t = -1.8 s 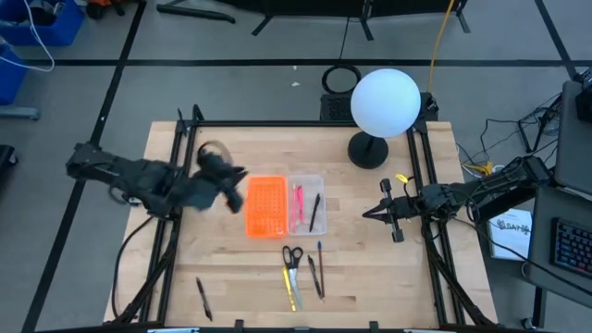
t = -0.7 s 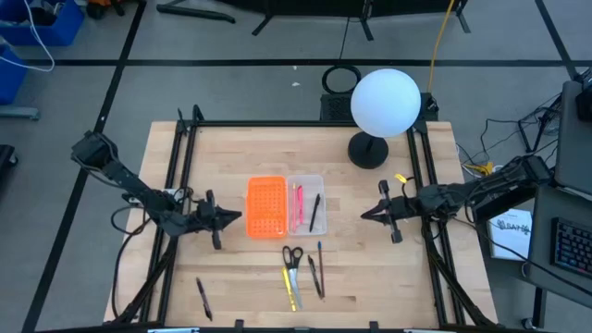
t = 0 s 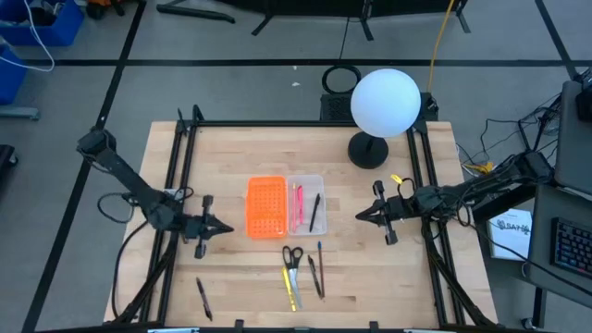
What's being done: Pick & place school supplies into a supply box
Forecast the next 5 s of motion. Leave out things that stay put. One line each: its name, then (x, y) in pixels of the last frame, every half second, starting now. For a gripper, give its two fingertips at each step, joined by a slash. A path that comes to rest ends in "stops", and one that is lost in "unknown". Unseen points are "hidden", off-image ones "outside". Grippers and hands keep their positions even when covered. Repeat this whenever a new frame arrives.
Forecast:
brown pencil with blue eraser: (321, 269) (321, 269) (321, 269) (321, 269) (321, 269) (321, 269) (321, 269) (321, 269) (321, 270) (324, 269) (339, 257)
robot's left gripper: (234, 231)/(233, 231) (222, 225)/(222, 225) (231, 213)/(230, 216) (231, 201)/(231, 201) stops
robot's right gripper: (356, 216)/(356, 216) (347, 215)/(347, 215) (327, 246)/(327, 246) (311, 244)/(311, 244) (322, 245)/(322, 245) (316, 249)/(323, 246) (316, 245)/(325, 241) (316, 246)/(323, 242) (317, 252)/(325, 249) (335, 254)/(343, 251) (339, 251)/(345, 245)

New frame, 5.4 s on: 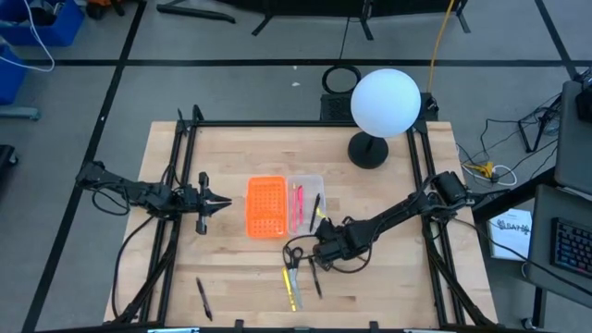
brown pencil with blue eraser: (343, 251) (344, 250) (344, 249) (343, 256) (342, 263) (337, 259) (325, 238) (314, 218) (308, 205) (312, 204) (306, 206)
robot's right gripper: (330, 243)/(336, 235) (325, 240)/(329, 232) (326, 237)/(330, 229) (331, 241)/(331, 240) (336, 252)/(337, 252) (295, 211)/(295, 210) (290, 179)/(291, 179) (292, 181)/(293, 181) (296, 183)/(298, 182) (294, 179)/(300, 177) (309, 194)/(309, 193)

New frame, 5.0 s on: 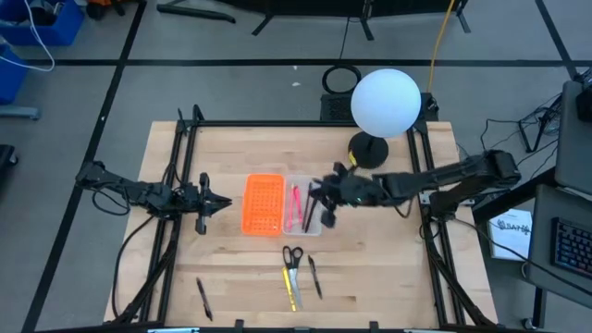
black pen: (204, 299) (204, 299) (204, 299) (204, 299) (204, 299) (204, 299) (204, 299) (204, 299) (207, 297) (228, 288) hidden
robot's left gripper: (232, 201)/(232, 204) (236, 203)/(236, 206) (237, 201)/(238, 202) (231, 230)/(231, 231) (201, 281)/(200, 282) (203, 290)/(200, 293) (201, 286)/(192, 295) (207, 290)/(197, 297) (208, 290)/(204, 293) (225, 285)/(224, 288) (275, 228)/(277, 229)
robot's right gripper: (309, 194)/(309, 193) (326, 214)/(326, 214) (334, 214)/(334, 214) stops

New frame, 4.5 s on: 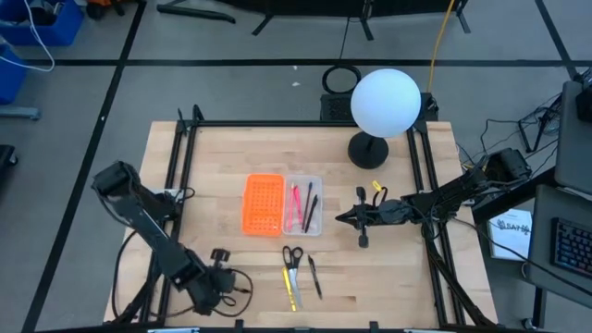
black pen: (228, 288) hidden hidden hidden hidden (305, 201) stops
robot's left gripper: (225, 285)/(224, 288) (275, 228)/(277, 229) (303, 212)/(304, 213) (307, 203)/(309, 204) (297, 203)/(299, 204) (296, 201)/(302, 204) (298, 202)/(299, 211) (264, 210)/(264, 211) (243, 205)/(243, 205) (244, 191)/(244, 193) (244, 188)/(244, 192)
robot's right gripper: (334, 218)/(334, 218) (334, 218)/(334, 218) (334, 218)/(334, 218) (333, 217)/(333, 217) (334, 218)/(334, 218) (334, 220)/(334, 220) (334, 221)/(334, 221) (333, 220)/(333, 220) (333, 217)/(333, 217) (321, 206)/(321, 206) (310, 234)/(310, 234)

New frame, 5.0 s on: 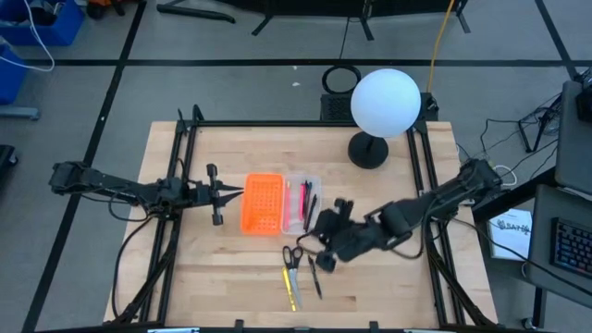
robot's right gripper: (310, 234)/(310, 234) (316, 289)/(316, 289) (314, 279)/(317, 275) (310, 279)/(318, 274) (311, 283)/(317, 279) (313, 286)/(320, 281) (329, 274)/(337, 269) (332, 267)/(336, 263) (328, 266)/(329, 265) (307, 233)/(308, 232) (287, 199)/(288, 198)

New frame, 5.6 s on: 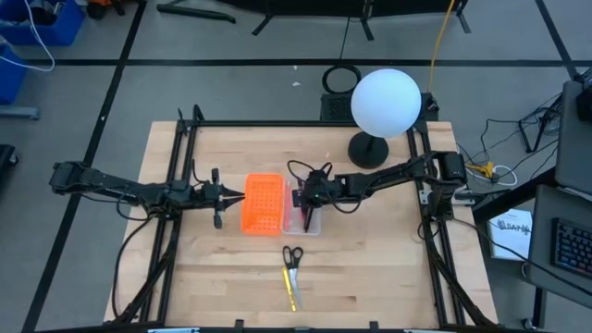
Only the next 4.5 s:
robot's left gripper: (245, 194)/(246, 197) (245, 194)/(246, 197) (245, 194)/(246, 197) (245, 194)/(245, 197) (244, 200)/(245, 203) (242, 227)/(242, 228) (275, 270)/(275, 270) (292, 294)/(291, 297) (300, 280)/(292, 291) (304, 288)/(294, 295)
robot's right gripper: (298, 199)/(299, 199) (299, 200)/(302, 200) (292, 192)/(296, 191) (303, 209)/(304, 206) (319, 205)/(319, 205) (319, 217)/(319, 217) (323, 237)/(323, 237) stops

